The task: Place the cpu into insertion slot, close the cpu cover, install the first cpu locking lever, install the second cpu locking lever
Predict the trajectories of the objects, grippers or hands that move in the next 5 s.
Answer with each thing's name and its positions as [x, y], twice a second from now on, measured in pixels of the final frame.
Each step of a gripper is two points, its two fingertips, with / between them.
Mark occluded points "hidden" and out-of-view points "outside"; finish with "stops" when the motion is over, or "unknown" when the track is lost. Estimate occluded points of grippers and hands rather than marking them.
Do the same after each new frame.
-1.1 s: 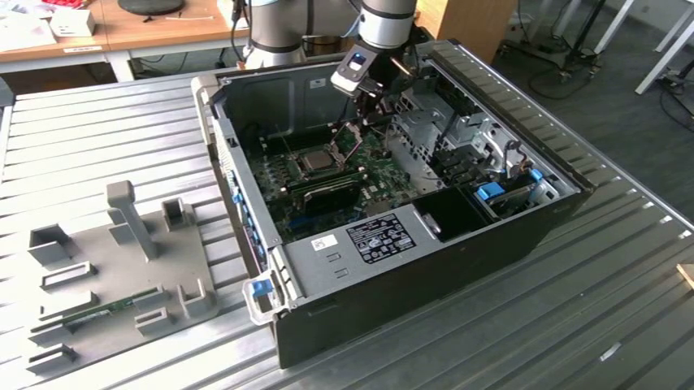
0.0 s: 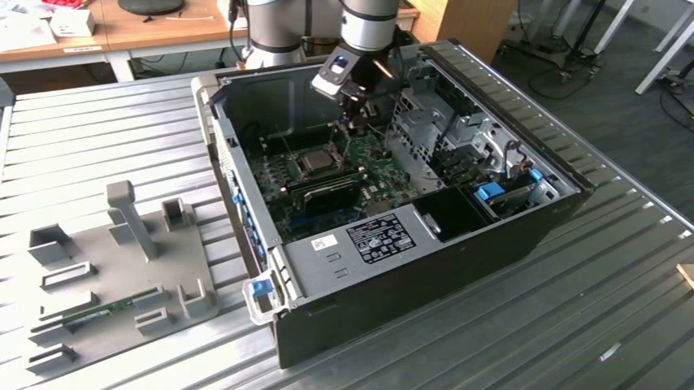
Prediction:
metal CPU socket cover: [339, 139] [334, 144] [329, 150] [324, 155] [319, 160] stops
gripper: [352, 134]/[352, 133] [341, 136]/[341, 136] [336, 138]/[336, 138] stops

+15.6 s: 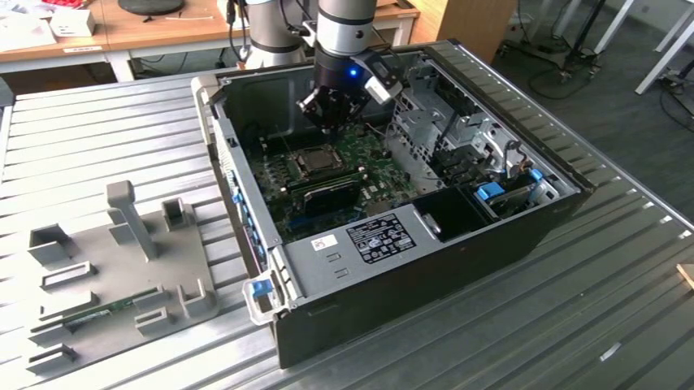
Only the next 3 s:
gripper: [331, 140]/[331, 140] [331, 140]/[331, 140] [331, 140]/[331, 140] [330, 140]/[330, 140] [327, 141]/[327, 141] [322, 143]/[322, 143] [318, 145]/[318, 145]

